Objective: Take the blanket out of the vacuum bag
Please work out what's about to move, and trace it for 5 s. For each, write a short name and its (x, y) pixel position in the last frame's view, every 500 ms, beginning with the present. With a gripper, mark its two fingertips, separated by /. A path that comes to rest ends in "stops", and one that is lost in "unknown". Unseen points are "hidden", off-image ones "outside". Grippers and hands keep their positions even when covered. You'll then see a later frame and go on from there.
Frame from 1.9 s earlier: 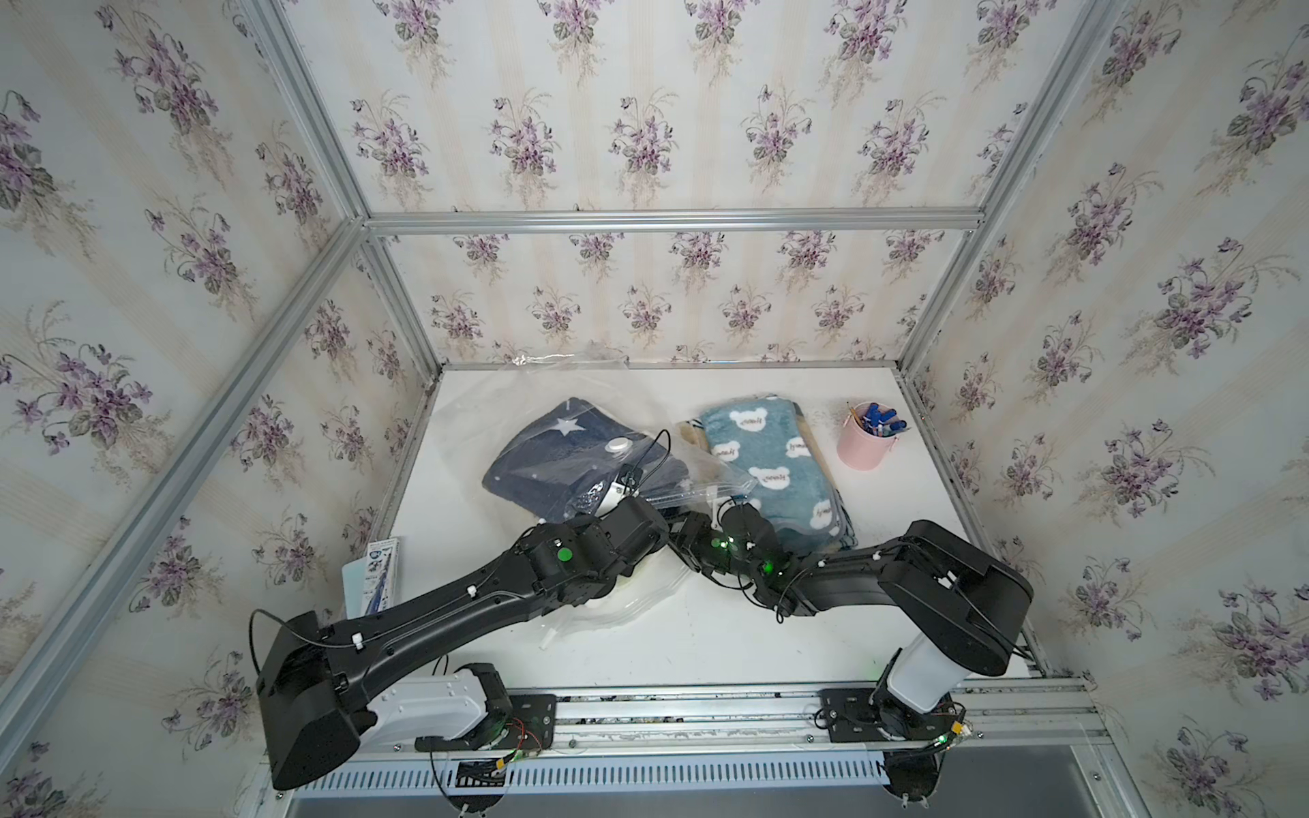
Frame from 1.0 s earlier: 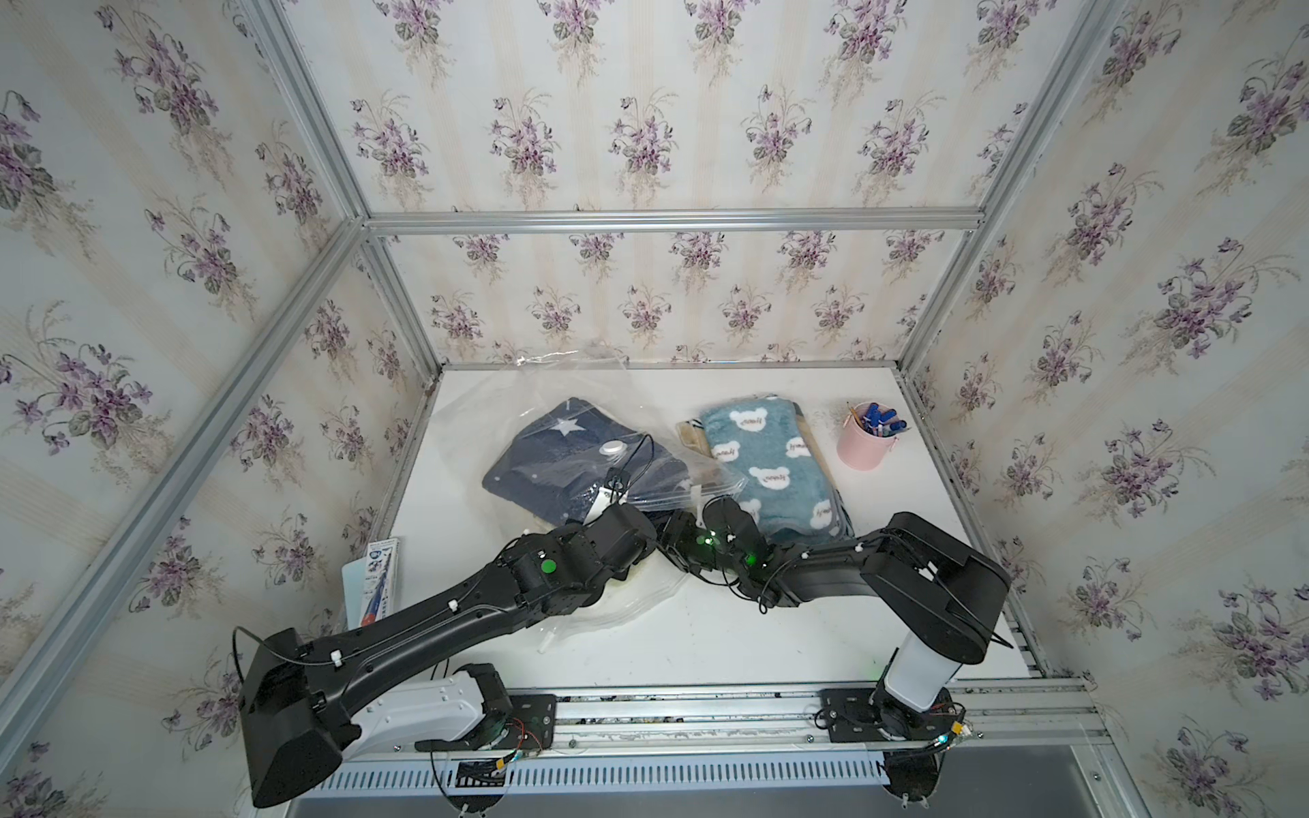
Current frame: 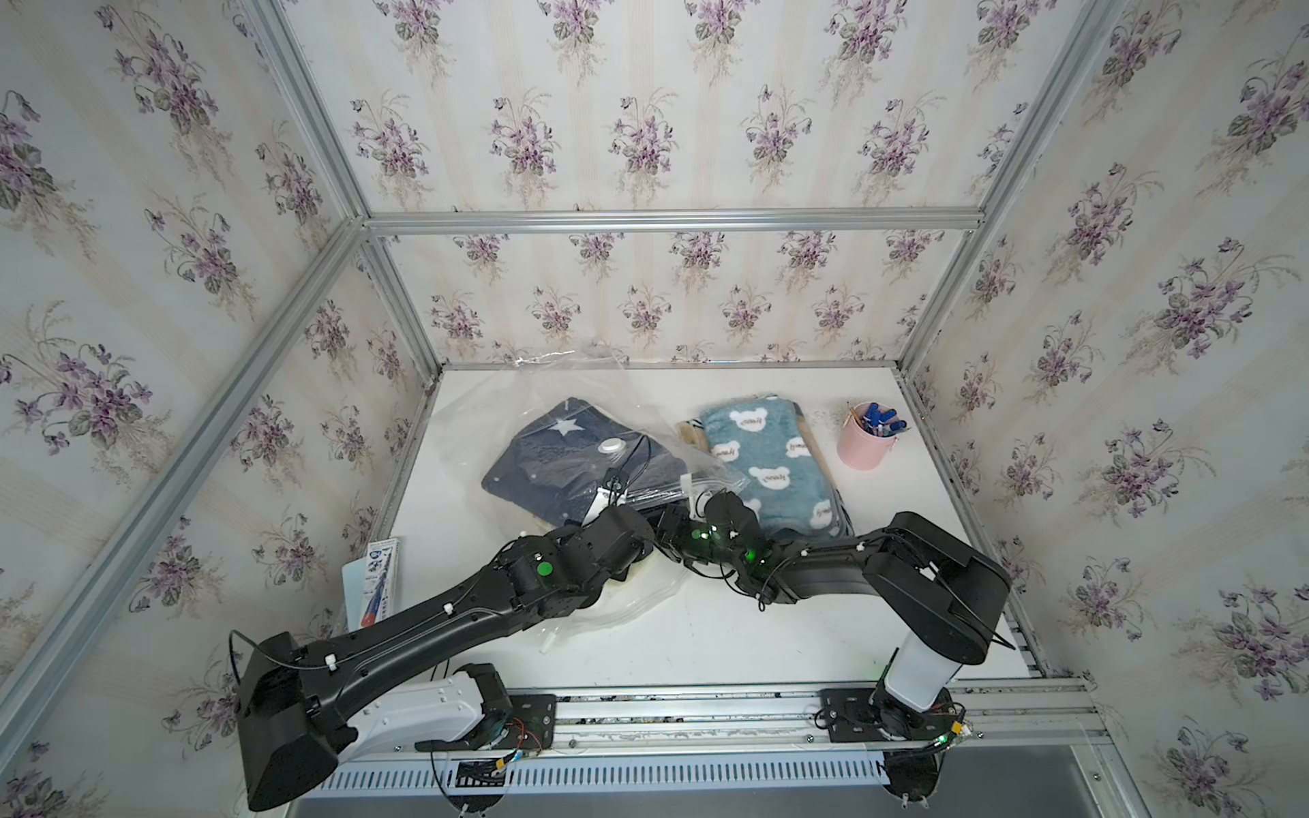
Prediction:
navy star blanket: (581, 466) (581, 466) (580, 466) (578, 466) (577, 466) (577, 466) (576, 466) (574, 466) (576, 472) (595, 503) (638, 524)
robot's right gripper: (632, 517)/(641, 528) (634, 518)/(645, 529) (633, 516)/(646, 529) (622, 510)/(630, 519) (609, 494)/(618, 505) (625, 503)/(638, 522) (623, 494)/(631, 510) (617, 494)/(617, 495) (610, 495)/(610, 496) (632, 538)/(633, 539) (670, 518)/(670, 518)

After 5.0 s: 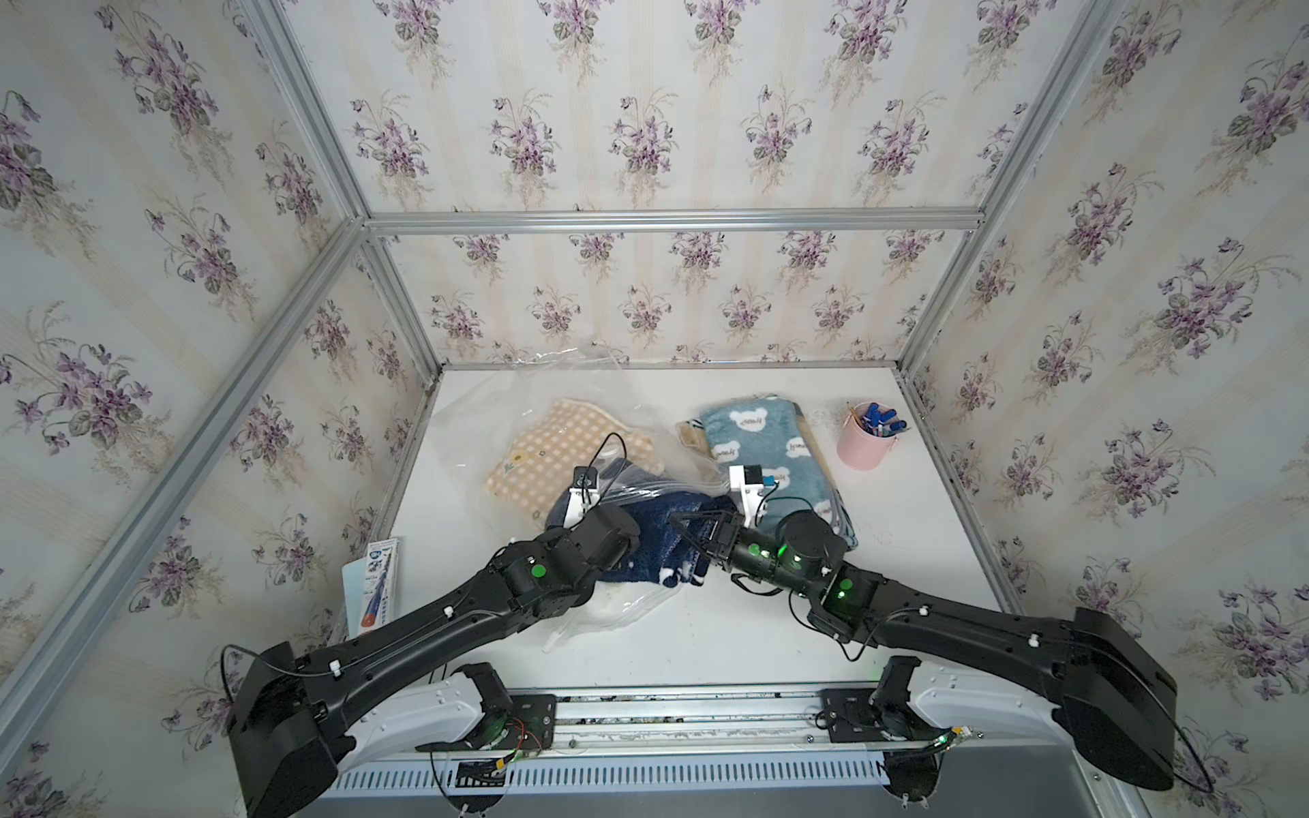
navy star blanket: (638, 524) (679, 481) (746, 396) (785, 363) (782, 371) (765, 444) (769, 458) stops
robot's right gripper: (670, 517)/(670, 518) (688, 423)/(689, 424) (761, 314)/(762, 314) (809, 328)/(810, 329) (800, 362)/(800, 363) (787, 459)/(788, 460) (782, 493)/(797, 511) (811, 507)/(826, 517) (745, 502)/(778, 499) (759, 513)/(797, 507) (777, 512)/(784, 511)

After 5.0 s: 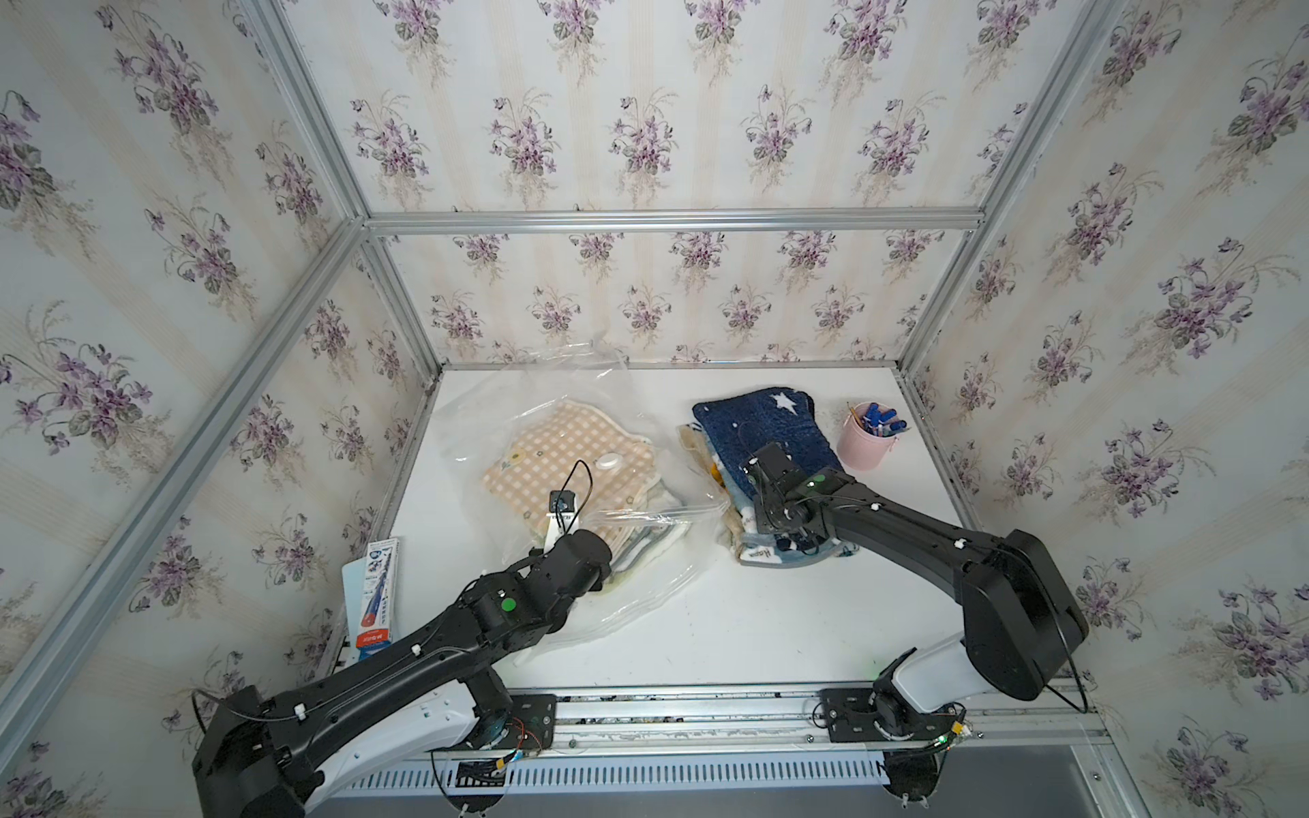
robot's right gripper: (777, 512)/(784, 511) (767, 495)/(769, 495) (732, 504)/(751, 503) (809, 479)/(838, 495) (814, 503)/(830, 516) (817, 508)/(818, 508) (840, 497)/(842, 499) (830, 511)/(845, 520) (843, 490)/(867, 506) (757, 512)/(758, 512) (747, 527)/(750, 527)

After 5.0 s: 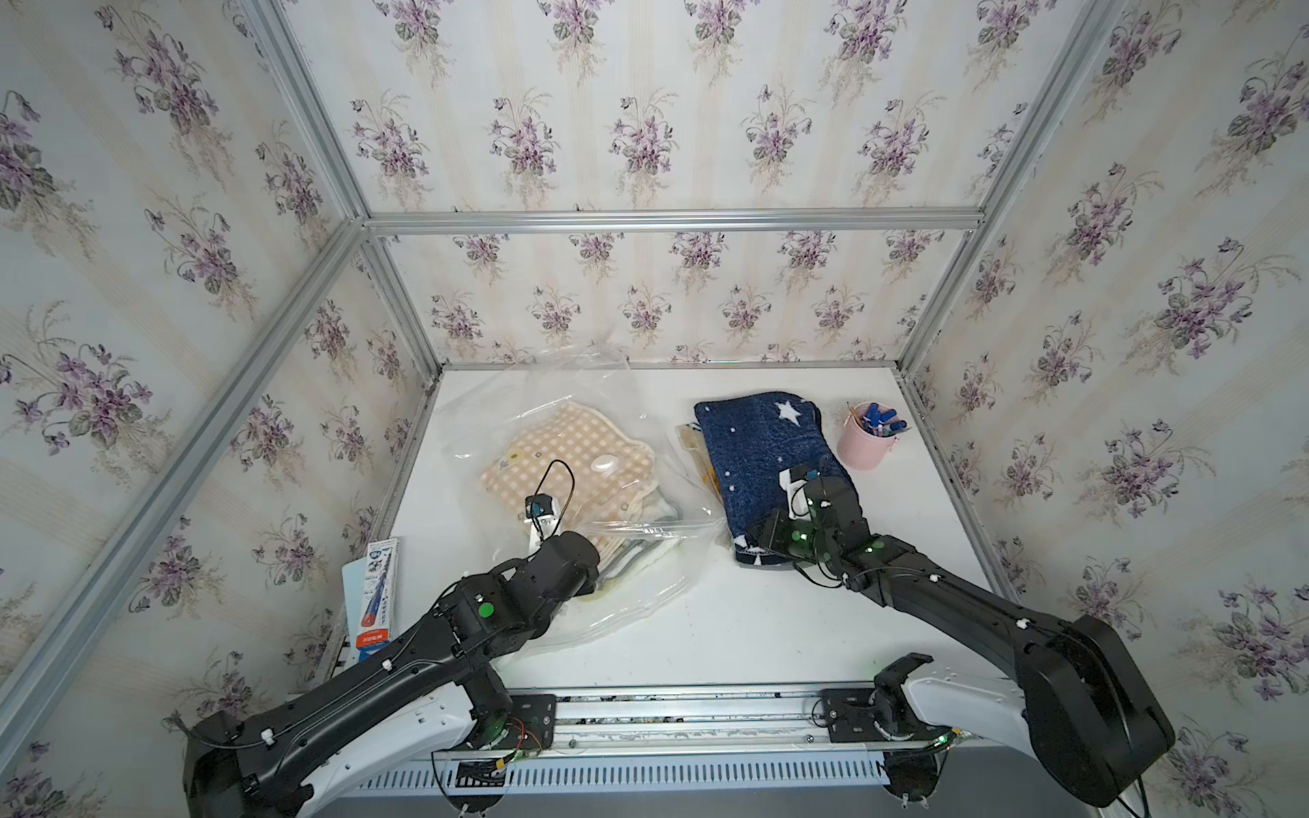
robot's left gripper: (569, 551)/(581, 549) (574, 550)/(586, 549) (573, 550)/(585, 548) (581, 530)/(592, 528) (584, 522)/(596, 520) (584, 511)/(596, 509) (582, 509)/(594, 507) (580, 521)/(592, 520) stops
robot's right gripper: (747, 527)/(750, 527) (734, 524)/(739, 525) (712, 565)/(717, 563) (687, 563)/(690, 562) (637, 572)/(638, 572) (606, 579)/(607, 579) (593, 564)/(596, 564) (613, 524)/(622, 530) (615, 527)/(627, 536) (608, 531)/(612, 534) (596, 521)/(603, 526)

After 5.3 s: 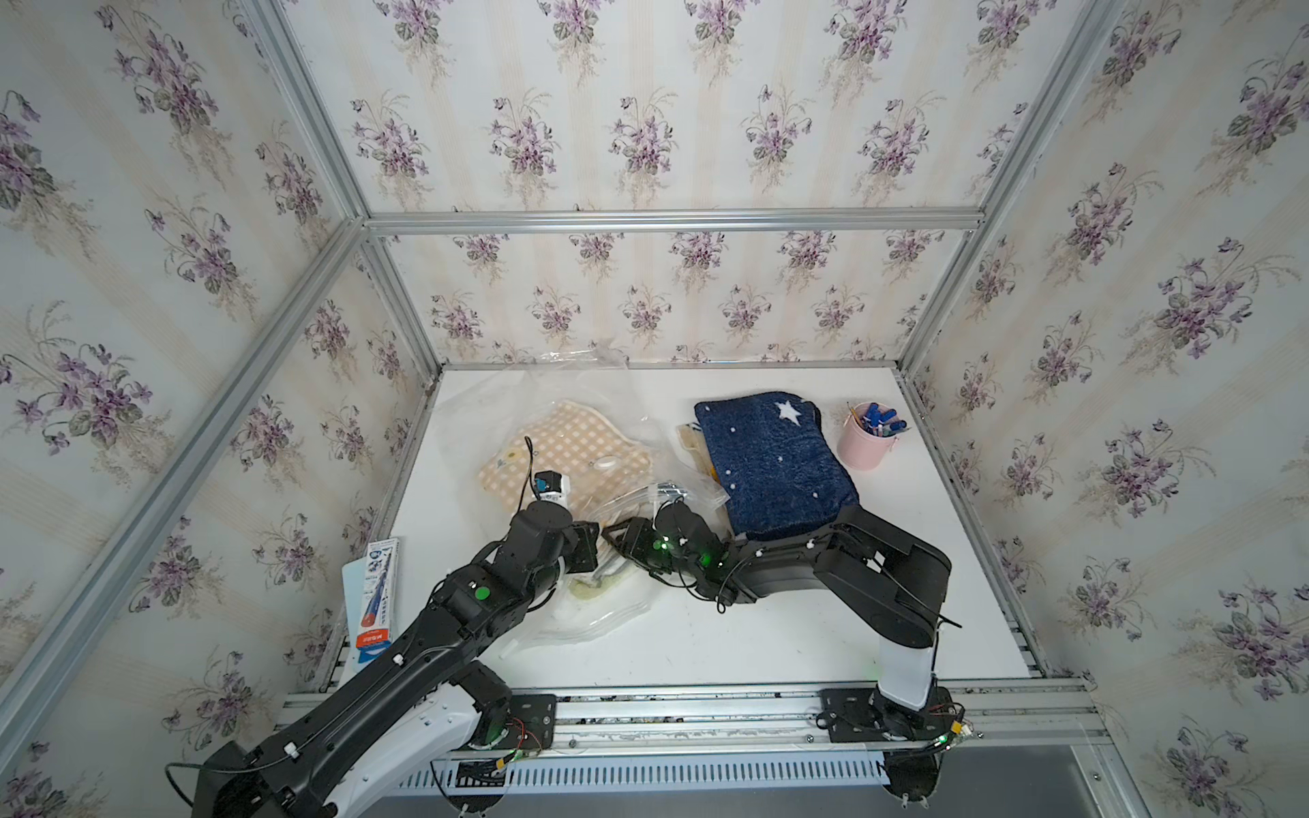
orange checked blanket: (565, 472) (563, 471) (562, 470) (562, 470) (559, 469) (558, 468) (557, 468) (556, 468) (566, 476) (593, 506) (624, 534)
robot's right gripper: (604, 532)/(616, 539) (601, 528)/(616, 538) (598, 523)/(609, 530) (600, 529)/(615, 539) (588, 509)/(602, 522) (587, 507)/(588, 508) (589, 510)/(594, 515) (580, 500)/(589, 508) (590, 510)/(590, 510) (606, 530)/(607, 530) (636, 518)/(636, 519)

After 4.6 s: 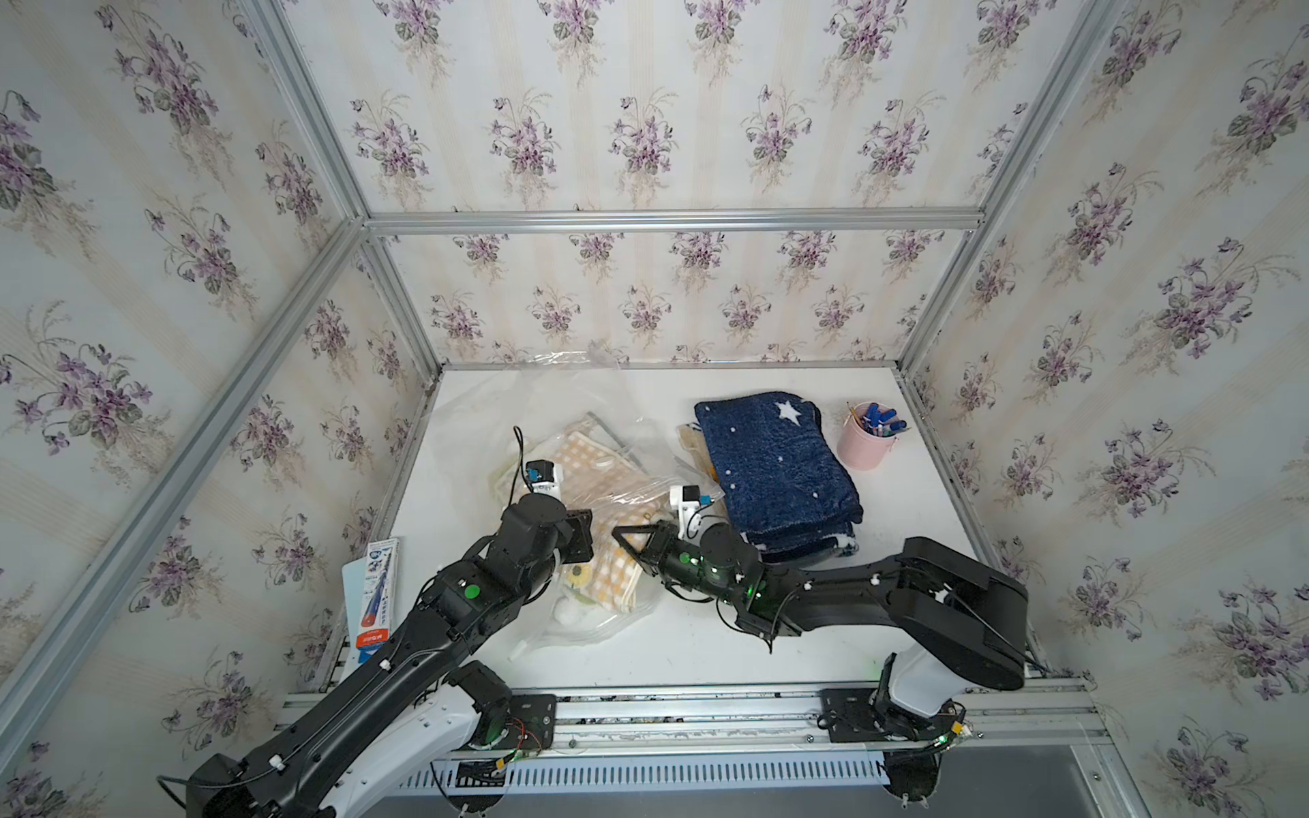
orange checked blanket: (599, 513) (629, 529) (650, 477) (706, 440) (770, 407) (776, 415) (767, 432) (770, 442) (774, 452) stops
robot's left gripper: (578, 515)/(590, 513) (581, 515)/(592, 514) (571, 518)/(582, 516) (566, 529)/(578, 526) (559, 534)/(570, 531) (564, 524)/(586, 520) (562, 537)/(612, 535) (561, 539)/(612, 540) (571, 541)/(622, 545) (597, 557)/(645, 580) (589, 560)/(618, 572)
robot's right gripper: (615, 531)/(615, 531) (637, 508)/(638, 509) (646, 408)/(647, 409) (735, 308)/(735, 309) (798, 328)/(798, 328) (785, 287)/(785, 288) (774, 451)/(775, 451) (794, 433)/(794, 434) (806, 473)/(826, 495) (747, 486)/(759, 487) (742, 513)/(773, 509)

